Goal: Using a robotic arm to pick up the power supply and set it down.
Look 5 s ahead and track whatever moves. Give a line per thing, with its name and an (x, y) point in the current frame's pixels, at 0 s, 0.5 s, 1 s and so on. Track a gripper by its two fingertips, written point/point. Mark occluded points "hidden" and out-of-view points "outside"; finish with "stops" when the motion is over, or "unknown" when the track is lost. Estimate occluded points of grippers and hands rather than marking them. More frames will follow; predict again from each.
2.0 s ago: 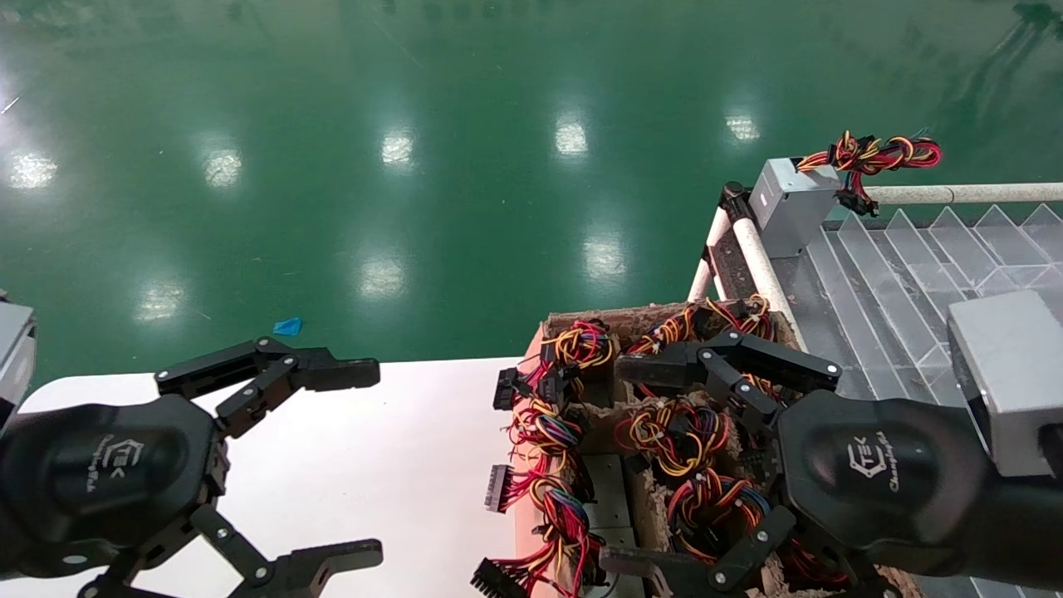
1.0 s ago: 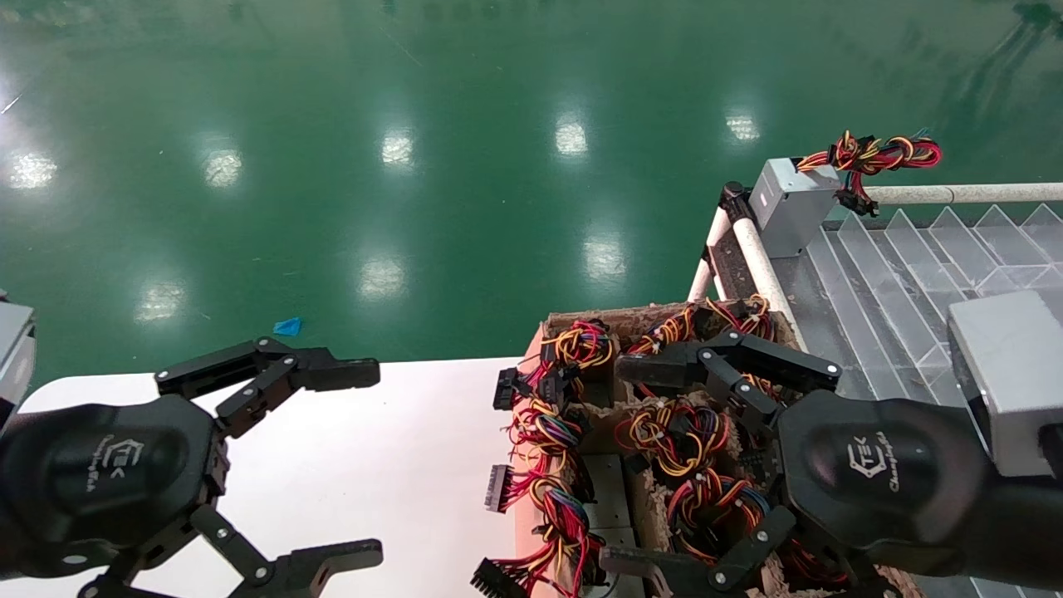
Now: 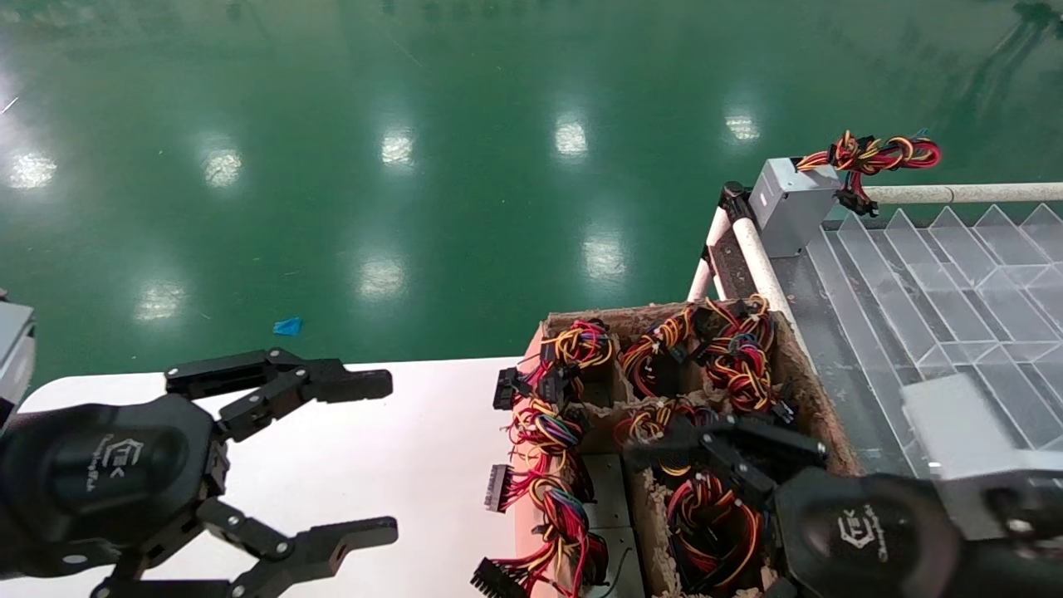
grey power supply with colorful cables: hidden hidden hidden hidden hidden hidden hidden hidden (819, 194) (912, 233) (907, 253)
robot's left gripper: (386, 540)/(386, 386) (403, 503)/(401, 411) (410, 467)/(409, 441) (410, 458)/(410, 449) stops
robot's right gripper: outside/(649, 473) outside outside outside outside outside outside (774, 281)/(775, 272) outside (1057, 14)/(1061, 11) (1025, 82)/(1029, 82)

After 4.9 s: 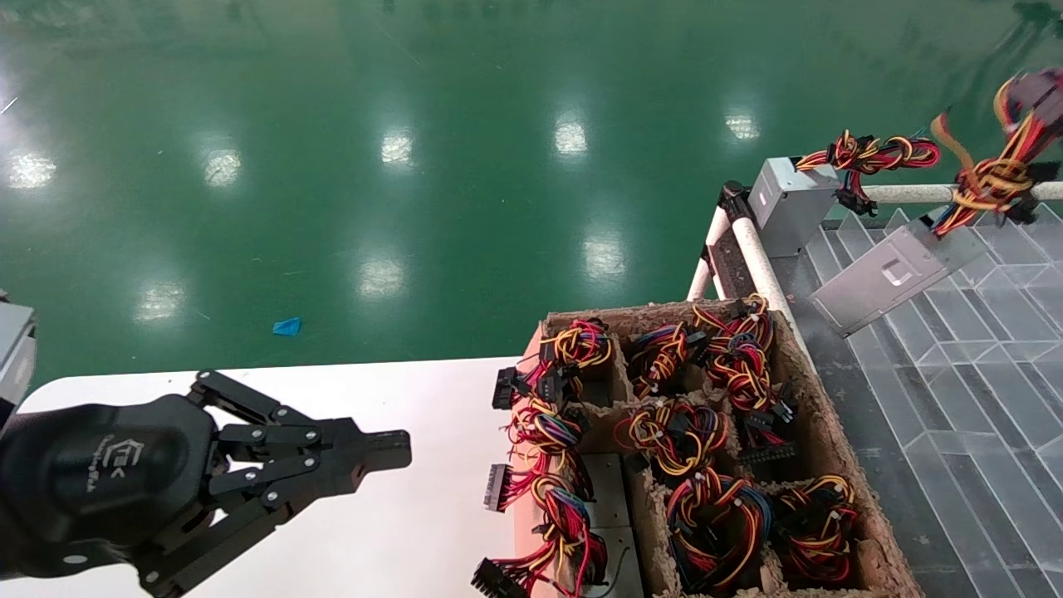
grey power supply with colorful cables: (912, 257) (869, 233) (831, 213) (820, 211) (819, 219) stops
robot's right gripper: (1039, 74)/(1042, 74) (961, 73)/(965, 73) (888, 53)/(891, 53) (874, 58)/(878, 59) (880, 90)/(884, 91) (874, 81)/(878, 81) (873, 87)/(877, 86) (877, 76)/(881, 74) (830, 95)/(833, 93) (802, 106)/(806, 105) (806, 68)/(822, 60)

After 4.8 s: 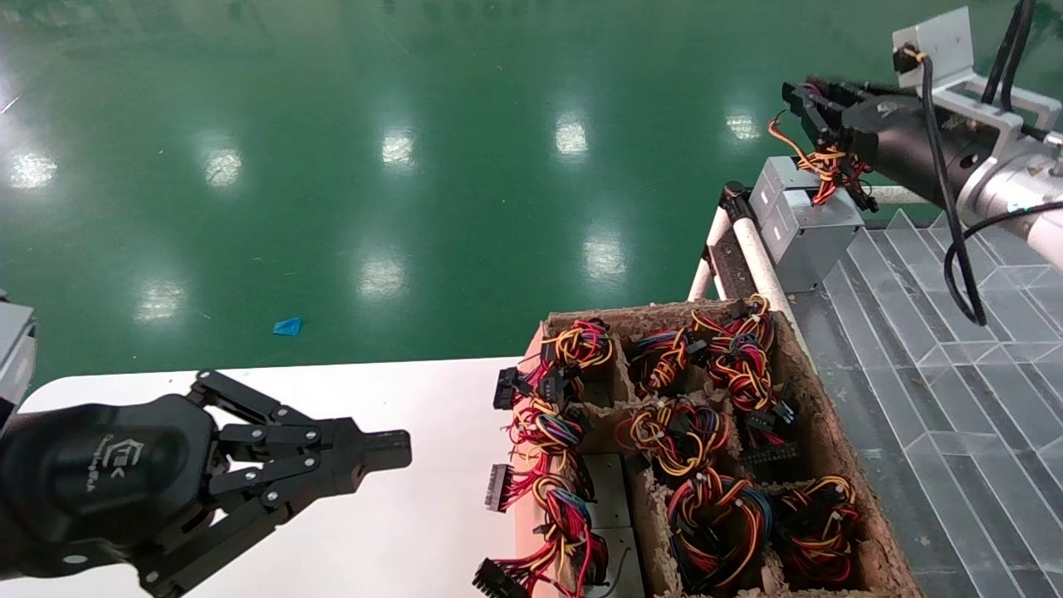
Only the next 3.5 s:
robot's left gripper: (411, 458)/(410, 449) (411, 458)/(410, 449) (411, 458)/(410, 449) (410, 461)/(410, 447) (408, 484)/(406, 426) (393, 527)/(392, 394) (379, 550)/(380, 380) (377, 554)/(378, 378)
robot's right gripper: (802, 89)/(811, 85) (803, 46)/(834, 28) (768, 55)/(825, 18) (724, 107)/(782, 55) (673, 233)/(715, 157) (636, 484)/(649, 352) (635, 580)/(638, 420) (635, 552)/(640, 400)

